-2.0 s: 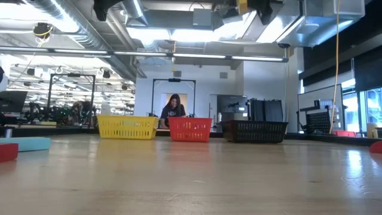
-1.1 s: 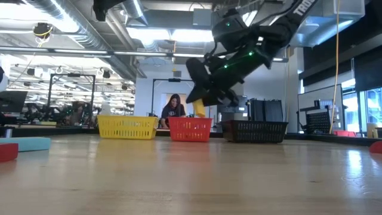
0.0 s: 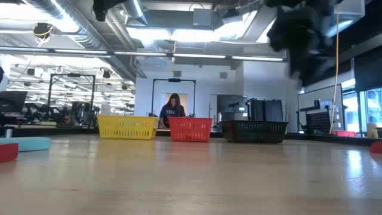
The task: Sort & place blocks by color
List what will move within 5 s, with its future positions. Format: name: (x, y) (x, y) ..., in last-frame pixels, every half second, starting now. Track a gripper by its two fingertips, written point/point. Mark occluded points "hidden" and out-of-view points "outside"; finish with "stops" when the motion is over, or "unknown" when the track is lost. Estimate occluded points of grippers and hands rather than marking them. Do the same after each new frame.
red block: (378, 148) (378, 148) (378, 148) (378, 148) (273, 60) (251, 44) (260, 92) (258, 116) hidden hidden hidden
robot's left gripper: outside outside outside outside outside outside outside outside outside outside (134, 6)/outside
robot's right gripper: (291, 80)/(302, 91) outside outside outside (270, 68)/(272, 75) (240, 23)/(240, 32) (254, 101)/(260, 104) (250, 116)/(265, 121) (238, 55)/(244, 75) outside/(240, 22) outside/(241, 21)

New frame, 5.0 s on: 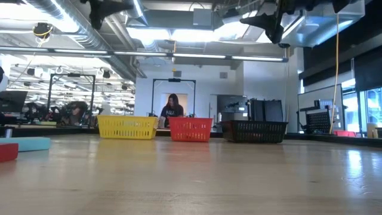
light blue block: (23, 144) (23, 144) (23, 144) (23, 144) (98, 87) (139, 54) (143, 72) (141, 113) (131, 133) stops
robot's left gripper: (134, 6)/outside (76, 61)/(87, 44) (19, 125)/(29, 125) (4, 158)/(12, 164) (100, 100)/(101, 97) (150, 26)/(151, 20) (151, 70)/(154, 67) (146, 109)/(149, 109) (145, 112)/(152, 111) (175, 40)/(181, 28) outside
robot's right gripper: outside/(241, 21) outside/(242, 25) outside/(242, 25) outside/(241, 28) outside/(241, 28) (241, 1)/(241, 29) (239, 4)/(241, 31) (239, 5)/(241, 31) (240, 5)/(241, 31) outside/(241, 27) (298, 9)/(294, 42)

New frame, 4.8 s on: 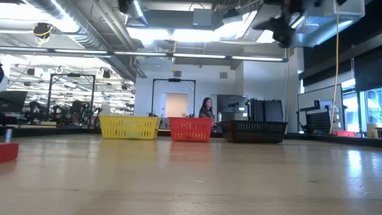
light blue block: hidden hidden hidden hidden hidden hidden (213, 10) (175, 33) (151, 86) (138, 119) (135, 127)
robot's left gripper: outside outside outside outside outside outside (149, 19)/outside outside outside outside outside
robot's right gripper: outside/(254, 28) outside outside outside outside (253, 60)/(254, 73) (206, 2)/(207, 16) (162, 29)/(167, 41) (139, 99)/(146, 105) (134, 92)/(152, 105) (176, 55)/(188, 67)

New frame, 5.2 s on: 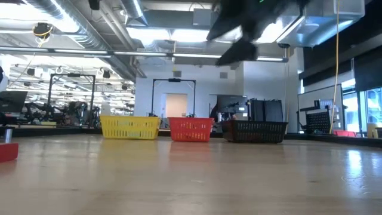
long red block: (6, 152) (6, 152) (6, 152) (15, 144) (37, 123) (60, 102) (92, 76) (130, 47) (168, 18) (187, 8) (194, 11)
robot's left gripper: outside outside (134, 11)/outside (25, 64)/outside outside (6, 147)/outside (151, 47)/(151, 44) (184, 27)/(185, 22) (187, 15)/(187, 9) (201, 8)/(201, 0) (205, 16)/(205, 8)
robot's right gripper: (206, 45)/(217, 66) outside/(222, 14) outside/(222, 14) outside/(225, 25) (229, 11)/(229, 37) (230, 15)/(230, 40) (239, 25)/(240, 54) (228, 9)/(232, 42) (219, 0)/(224, 33) (192, 12)/(197, 45) (192, 8)/(194, 34)

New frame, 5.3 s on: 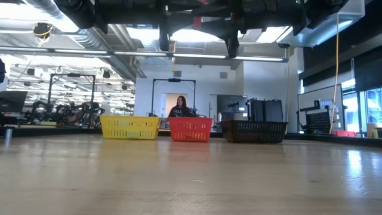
long red block: (198, 13) (225, 11) (247, 5) (241, 23) (260, 110) hidden hidden hidden hidden hidden hidden
robot's left gripper: (205, 16)/(205, 9) (193, 15)/outside outside outside outside outside outside (151, 7)/outside (150, 12)/outside (149, 13)/outside (149, 13)/outside
robot's right gripper: (192, 17)/(193, 26) (206, 20)/(206, 28) outside/(247, 5) (238, 32)/(241, 37) (263, 116)/(267, 116) (259, 133)/(263, 133) (252, 126)/(266, 124) (235, 47)/(242, 62) (311, 25)/(320, 54) outside outside

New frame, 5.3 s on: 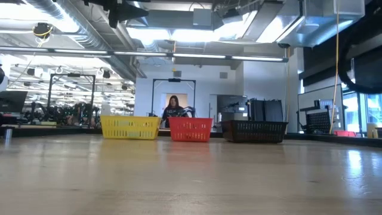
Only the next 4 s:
red block: hidden hidden hidden (209, 37) (197, 22) (197, 22) (197, 22) (205, 42) hidden
robot's left gripper: (149, 13)/(152, 0) (149, 14)/(152, 2) (148, 16)/(152, 3) (154, 14)/outside (171, 15)/outside (171, 18)/outside stops
robot's right gripper: outside outside outside (200, 31)/(202, 42) (194, 16)/(194, 27) (194, 16)/(195, 27) (195, 16)/(195, 27) (197, 26)/(198, 36) (252, 111)/(258, 112)

